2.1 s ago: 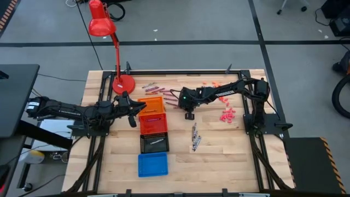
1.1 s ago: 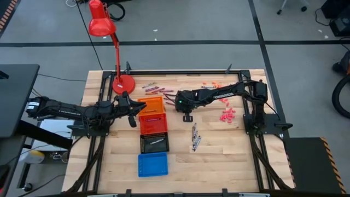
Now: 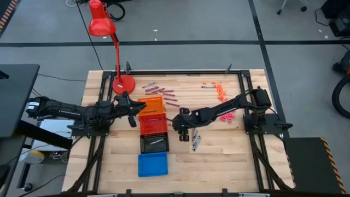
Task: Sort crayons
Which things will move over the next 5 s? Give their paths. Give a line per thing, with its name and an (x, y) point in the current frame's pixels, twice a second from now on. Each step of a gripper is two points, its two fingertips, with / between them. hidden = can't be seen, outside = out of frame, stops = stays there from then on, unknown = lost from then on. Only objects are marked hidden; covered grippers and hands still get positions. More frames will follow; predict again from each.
brownish orange crayon: (175, 126) (175, 126) (175, 126) (175, 126) (170, 120) (166, 114) (161, 109) (156, 107) (151, 105) stops
robot's right gripper: (176, 130)/(176, 123) (178, 129)/(179, 124) (180, 127)/(180, 125) (180, 126)/(180, 126) (180, 122)/(180, 122) (179, 112)/(179, 111) (167, 109)/(167, 108) (157, 108)/(157, 107) (152, 108)/(152, 107) (154, 109)/(154, 106) (164, 102)/(164, 98)

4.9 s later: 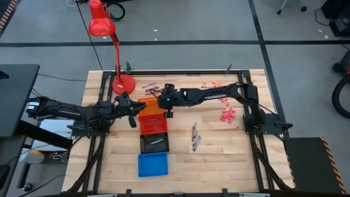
pink crayon: hidden (172, 104) (172, 104) (172, 104) (172, 104) (172, 104) (174, 101) (171, 108) (166, 114) (161, 120) (156, 126)
robot's left gripper: (146, 103)/(147, 106) (146, 105)/(147, 108) (143, 99)/(144, 101) stops
robot's right gripper: (160, 103)/(160, 99) (172, 106)/(172, 102) (173, 106)/(173, 102) (174, 107)/(175, 103) (177, 107)/(178, 104) (178, 105)/(178, 104) (178, 103)/(179, 102) (172, 109)/(172, 108) (167, 115)/(167, 113) (164, 118)/(163, 117) (158, 125)/(158, 123)

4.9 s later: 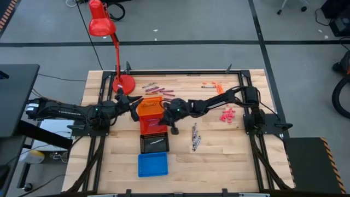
pink crayon: (171, 100) (171, 100) (171, 100) (171, 100) (171, 100) (171, 100) (171, 100) (171, 100) (172, 100) (174, 101) (179, 102)
robot's right gripper: (159, 125)/(158, 124) (159, 125)/(159, 122) (162, 109)/(162, 106) (171, 97)/(171, 94) (173, 101)/(174, 96) (173, 99)/(174, 94) (173, 101)/(175, 96) (174, 104)/(175, 99) (176, 103)/(176, 103) (179, 104)/(179, 103) (180, 100)/(180, 99)

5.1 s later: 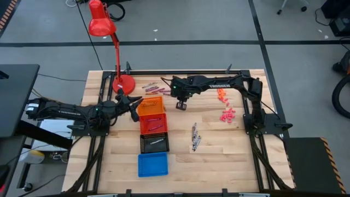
pink crayon: (180, 102) (170, 108) (161, 119) (156, 124) stops
orange crayon: (164, 106) (164, 106) hidden hidden hidden hidden (164, 106) (164, 106) (166, 104) (169, 103) (172, 102)
robot's left gripper: (142, 97)/(144, 99) (142, 97)/(144, 99) (142, 97)/(144, 99) (142, 100)/(144, 102) (140, 106)/(141, 107) (137, 121)/(138, 122) (134, 118)/(136, 120) (135, 115)/(139, 118) (136, 113)/(141, 115) (136, 113)/(140, 116) (135, 115)/(139, 118)
robot's right gripper: (179, 99)/(179, 98) (169, 109)/(169, 108) (160, 119)/(160, 118) (159, 124)/(159, 122) (163, 115)/(162, 111) (176, 104)/(177, 100) (186, 98)/(187, 94) (185, 101)/(186, 97) stops

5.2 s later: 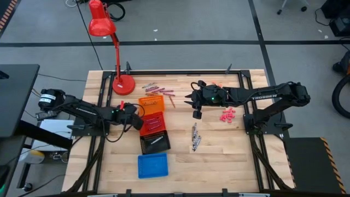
robot's left gripper: (136, 116)/(139, 118) (137, 117)/(138, 118) (140, 118)/(140, 119) (135, 120)/(136, 121) (135, 118)/(135, 119) (150, 125)/(151, 126) (151, 124)/(151, 125) (155, 121)/(155, 122) (156, 122)/(156, 125) (163, 123)/(164, 128) (165, 124)/(166, 129)
robot's right gripper: (185, 102)/(185, 98) (185, 102)/(185, 98) (185, 102)/(185, 98) (185, 102)/(185, 98) (185, 102)/(186, 98) (185, 102)/(186, 98) (186, 100)/(186, 96) (185, 93)/(186, 89) (186, 97)/(186, 93) (185, 109)/(185, 105) (193, 137)/(192, 133)

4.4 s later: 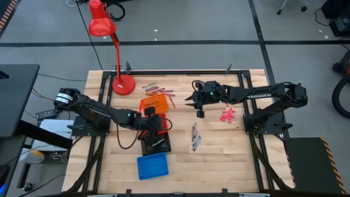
gray crayon: (197, 143) (197, 143) (197, 143) (197, 144) (196, 144) (196, 144) (195, 143) (192, 140) (188, 129) (185, 124) (186, 125)
robot's left gripper: (162, 123)/(162, 128) (165, 124)/(166, 129) (167, 121)/(168, 127) (168, 117)/(169, 122) (168, 116)/(169, 122) (168, 116)/(169, 122) (168, 116)/(169, 122) (168, 118)/(169, 123) (172, 119)/(172, 124) (185, 121)/(185, 127) (189, 123)/(189, 129)
robot's right gripper: (185, 105)/(185, 100) (191, 132)/(190, 128) (196, 145)/(196, 141) (199, 147)/(198, 142) (198, 147)/(197, 143) (199, 148)/(198, 144) (199, 146)/(199, 146) (197, 145)/(197, 144) (189, 130)/(189, 129) (187, 125)/(187, 124) (187, 126)/(187, 125)

